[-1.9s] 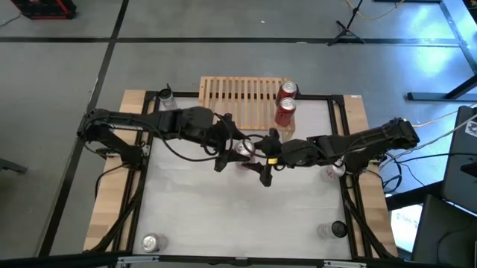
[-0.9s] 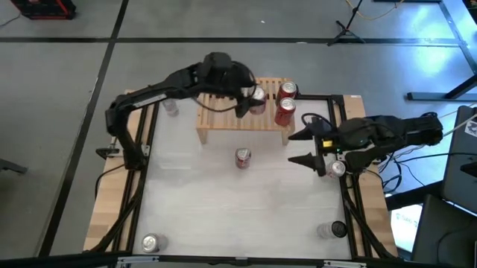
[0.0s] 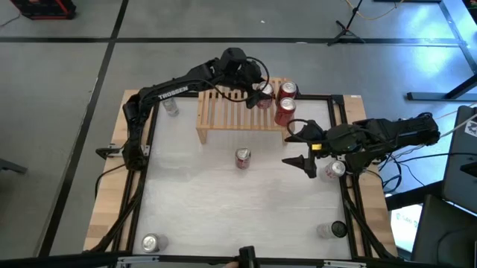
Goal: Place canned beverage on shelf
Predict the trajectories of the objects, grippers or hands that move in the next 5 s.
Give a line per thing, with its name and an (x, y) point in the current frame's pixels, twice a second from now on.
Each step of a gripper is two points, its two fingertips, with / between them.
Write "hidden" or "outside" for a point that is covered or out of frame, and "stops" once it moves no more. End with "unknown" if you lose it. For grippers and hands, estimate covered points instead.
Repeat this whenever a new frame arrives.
robot's left gripper: (268, 84)/(270, 95) (269, 87)/(271, 99) (268, 85)/(272, 98) (269, 79)/(274, 94) (255, 78)/(259, 96) (226, 123)/(228, 144) (218, 151)/(219, 169) (223, 159)/(225, 177) (231, 151)/(234, 168) (240, 156)/(239, 172) (241, 158)/(239, 174)
robot's right gripper: (282, 160)/(285, 141) (282, 159)/(286, 140) (282, 158)/(286, 140) (282, 158)/(286, 140) (283, 159)/(286, 140) (282, 159)/(285, 140) (272, 170)/(276, 151) (259, 178)/(266, 160) (251, 177)/(259, 161) (243, 169)/(252, 154) (243, 167)/(249, 156)

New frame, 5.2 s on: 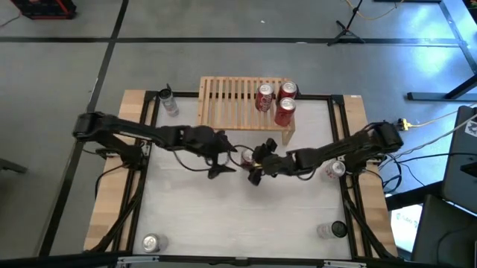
red soda can: (247, 159) (250, 144) (253, 129) (254, 121) (249, 144) (243, 166) (240, 169) (241, 170) (241, 169) (242, 168) (247, 161)
robot's left gripper: (238, 153)/(236, 170) (225, 132)/(225, 150) (224, 133)/(224, 151) (224, 133)/(224, 152) (223, 140)/(223, 159) (222, 150)/(223, 166) (223, 155)/(225, 172) (232, 159)/(236, 175) (241, 158)/(246, 173) (242, 162)/(245, 172) (249, 153)/(250, 166)
robot's right gripper: (242, 163)/(249, 151) (247, 127)/(257, 116) (251, 115)/(263, 107) (247, 122)/(258, 113) (245, 160)/(253, 149) (238, 170)/(246, 160) (234, 175)/(244, 160) (248, 174)/(253, 159) (260, 178)/(263, 162) (260, 178)/(264, 163) (275, 180)/(275, 163)

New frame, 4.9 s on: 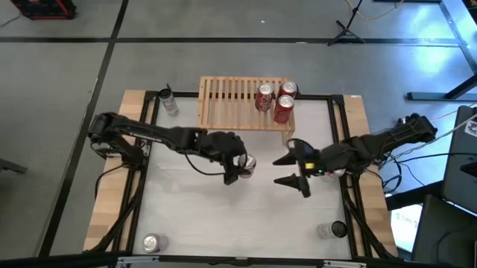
red soda can: (247, 166) (249, 126) (256, 116) (259, 113) stops
robot's left gripper: (249, 156)/(250, 169) (250, 116)/(252, 129) (257, 106)/(260, 116) (262, 103)/(265, 114) (263, 101)/(267, 115) (263, 99)/(267, 114) (254, 90)/(258, 106) (204, 111)/(208, 128) (170, 170)/(171, 187) (148, 221)/(147, 242) (153, 235)/(150, 257)
robot's right gripper: (273, 181)/(273, 165) (276, 175)/(278, 158) (273, 176)/(276, 160) (272, 174)/(275, 159) (271, 174)/(275, 158) (271, 174)/(275, 158) (272, 174)/(275, 158) (272, 176)/(275, 160) (273, 176)/(276, 160) (272, 170)/(277, 153) (272, 172)/(277, 155)

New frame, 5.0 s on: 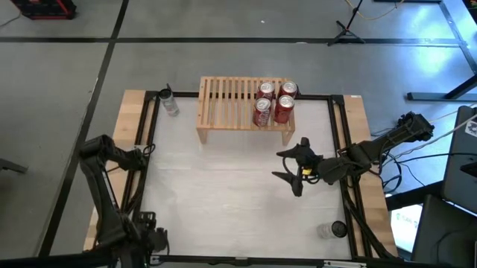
silver soda can: hidden hidden hidden (186, 180) (213, 125) (231, 106) (232, 114) (233, 112) (235, 110) (237, 108) (239, 104)
robot's left gripper: (153, 235)/(150, 256) (152, 232)/(148, 252) (162, 229)/(159, 243) (181, 171)/(182, 184) (208, 115)/(211, 127) (227, 96)/(231, 107) (225, 104)/(227, 115) (228, 120)/(226, 133) (236, 112)/(235, 125) (227, 81)/(231, 93) (241, 88)/(244, 98)
robot's right gripper: (272, 172)/(277, 155) (272, 174)/(277, 157) (272, 176)/(276, 159) (272, 174)/(276, 157) (271, 162)/(278, 147) (267, 161)/(275, 147) (262, 160)/(269, 145) (251, 147)/(255, 133) (249, 138)/(249, 137) (256, 143)/(256, 143) (264, 154)/(264, 153)

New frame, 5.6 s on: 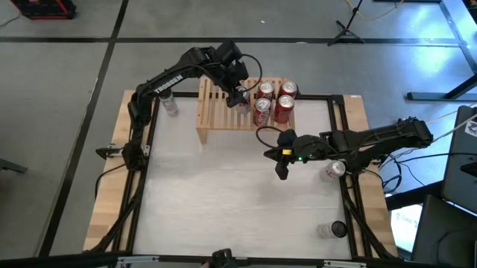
silver soda can: (332, 171) (332, 171) (332, 171) (332, 171) hidden hidden (315, 185) (310, 188) (310, 189) (310, 192) (304, 190)
robot's left gripper: (243, 90)/(246, 101) (236, 77)/(241, 95) (209, 90)/(212, 109) (206, 117)/(209, 135) (208, 127)/(211, 145) stops
robot's right gripper: (264, 154)/(265, 154) (275, 157)/(275, 156) (318, 157)/(319, 155) (326, 173)/(338, 159) (331, 175)/(341, 163) (329, 175)/(337, 166) (317, 178)/(324, 170) (314, 179)/(321, 171) (307, 184)/(322, 181) (303, 187)/(322, 183) (299, 190)/(315, 186)

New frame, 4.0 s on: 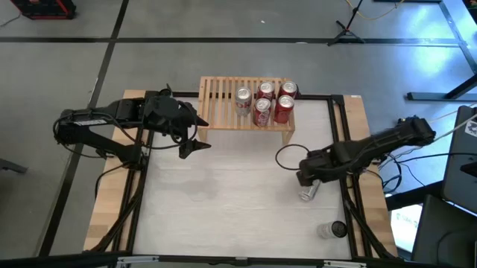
silver soda can: (310, 189) (310, 192) (304, 190) (273, 175) (244, 165) (232, 170) (232, 172) (234, 173) (233, 174) (233, 173) (234, 165)
robot's left gripper: (209, 126)/(211, 145) (209, 126)/(211, 145) (209, 126)/(211, 145) (208, 135)/(209, 154) (206, 153)/(210, 170) (198, 163)/(205, 177) (200, 163)/(208, 177) (215, 161)/(223, 177) (229, 159)/(239, 173) (229, 162)/(238, 176) (232, 164)/(236, 175)
robot's right gripper: (307, 184)/(322, 181) (303, 187)/(322, 183) (299, 190)/(315, 186) (283, 186)/(293, 180) (237, 173)/(244, 162) (226, 173)/(232, 163) (223, 175)/(232, 160) (240, 171)/(246, 152) (261, 163)/(267, 145) stops

